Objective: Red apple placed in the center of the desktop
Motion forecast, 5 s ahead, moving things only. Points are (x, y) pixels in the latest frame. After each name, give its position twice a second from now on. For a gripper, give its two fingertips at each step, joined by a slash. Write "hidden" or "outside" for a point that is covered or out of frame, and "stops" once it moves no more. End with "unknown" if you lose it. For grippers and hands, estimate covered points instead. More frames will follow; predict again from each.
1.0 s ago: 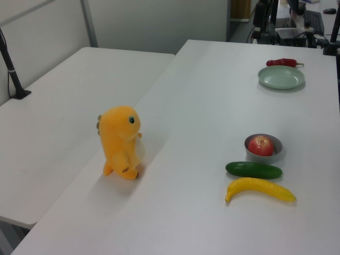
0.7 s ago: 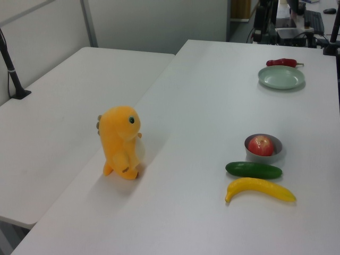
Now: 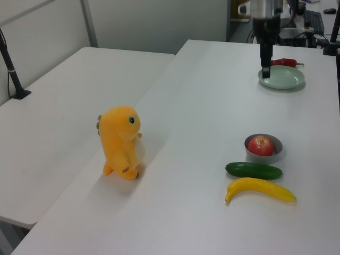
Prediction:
red apple: (261, 147) (261, 147) (261, 147) (261, 147) (261, 147) (261, 147) (262, 144) (265, 124) (262, 92) (256, 73) (239, 75)
gripper: (267, 67)/(265, 77) (274, 96)/(276, 108) (268, 119)/(271, 133) (263, 133)/(267, 148) (260, 136)/(265, 152) (261, 139)/(265, 152) (262, 140)/(266, 151) (267, 121)/(270, 132) (265, 74)/(267, 81) (263, 66)/(264, 72) (241, 65)/(240, 72)

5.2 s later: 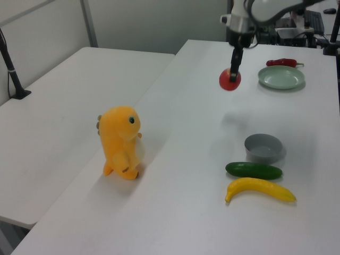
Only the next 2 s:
red apple: (230, 79) (226, 96) (224, 102) (223, 105) (223, 105)
gripper: (235, 73)/(233, 81) (230, 92)/(228, 99) (230, 95)/(227, 103) (228, 87)/(225, 98) (237, 56)/(232, 64)

